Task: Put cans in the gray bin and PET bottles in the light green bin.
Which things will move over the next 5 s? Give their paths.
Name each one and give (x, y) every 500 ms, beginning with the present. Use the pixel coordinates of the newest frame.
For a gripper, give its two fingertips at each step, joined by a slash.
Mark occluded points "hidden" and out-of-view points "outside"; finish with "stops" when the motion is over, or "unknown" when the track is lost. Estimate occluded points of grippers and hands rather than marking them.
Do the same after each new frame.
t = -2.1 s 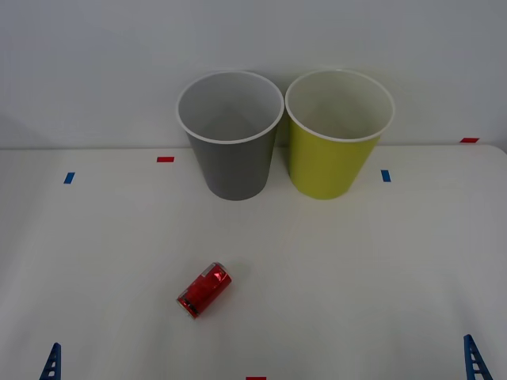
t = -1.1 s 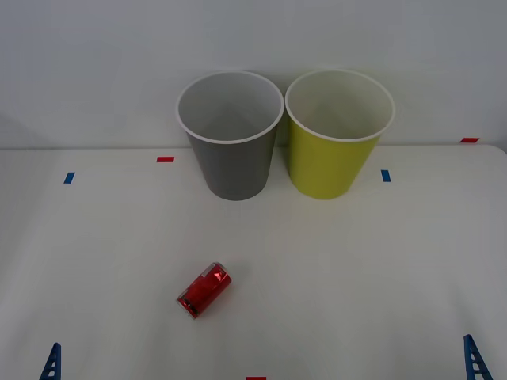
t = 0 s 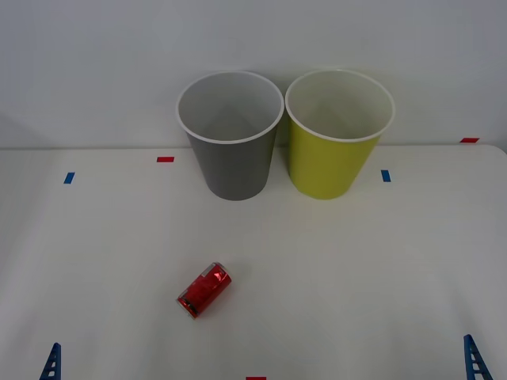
robot's left gripper: (53, 348)/outside (59, 349)/outside (93, 334)/(26, 315) (131, 330)/(76, 300) (143, 323)/(97, 283) (171, 317)/(130, 274) (178, 305)/(141, 260) (196, 304)/(163, 256) (203, 309)/(171, 260) (208, 308)/(176, 262) (218, 299)/(180, 261)

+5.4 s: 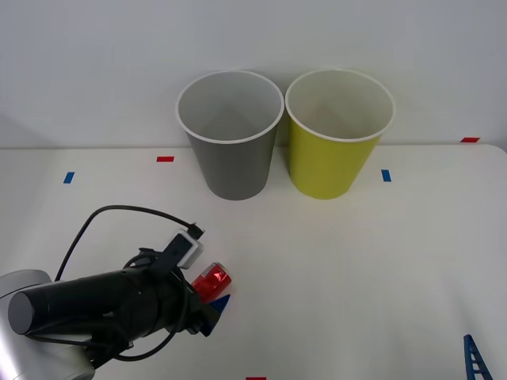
robot's left gripper: (225, 297)/(187, 261) (224, 292)/(182, 263) (229, 298)/(186, 268) (235, 296)/(193, 268) (232, 297)/(192, 270) (237, 297)/(196, 271) (237, 297)/(197, 271) (232, 302)/(193, 274) (216, 294)/(190, 275) (206, 286)/(205, 285) (212, 278)/(211, 277)

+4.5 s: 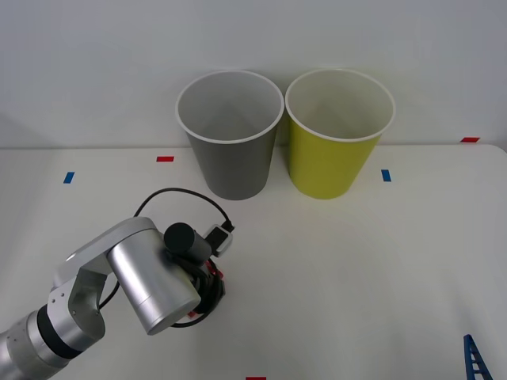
red soda can: (198, 288) (202, 279) (197, 249) (183, 205) (169, 161) (153, 101) (139, 26) (161, 0) (189, 0) (201, 0) (224, 12)
robot's left gripper: (206, 286)/(205, 285) (212, 276)/(210, 275) (207, 247)/(206, 246) (196, 208)/(194, 207) (183, 154)/(182, 153) (170, 94)/(168, 93) (156, 8)/(154, 7) outside outside outside outside

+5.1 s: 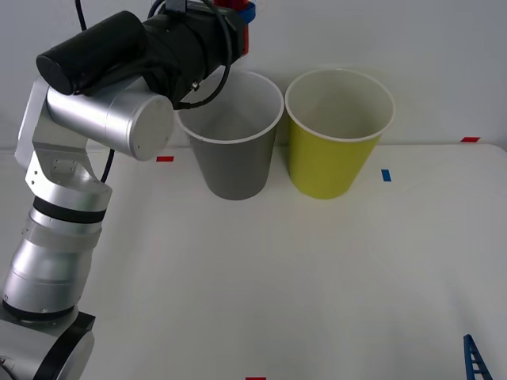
red soda can: (231, 16) (226, 26) (225, 28) (233, 65) (239, 112) hidden hidden hidden hidden hidden hidden
robot's left gripper: (241, 6)/(239, 6) (235, 16)/(233, 16) (235, 18)/(233, 17) (245, 21)/(231, 18) (268, 27)/(212, 14) (267, 26)/(210, 13) (221, 51)/(162, 37) (172, 106)/(108, 91) (140, 137)/(73, 127) (118, 179)/(48, 170) (96, 214)/(20, 207)

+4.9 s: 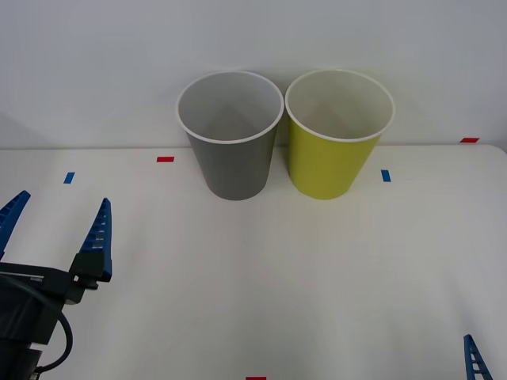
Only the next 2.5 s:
robot's left gripper: (101, 205)/(27, 198) (83, 237)/(2, 232) (71, 289)/outside (73, 329)/outside (71, 338)/outside (71, 338)/outside

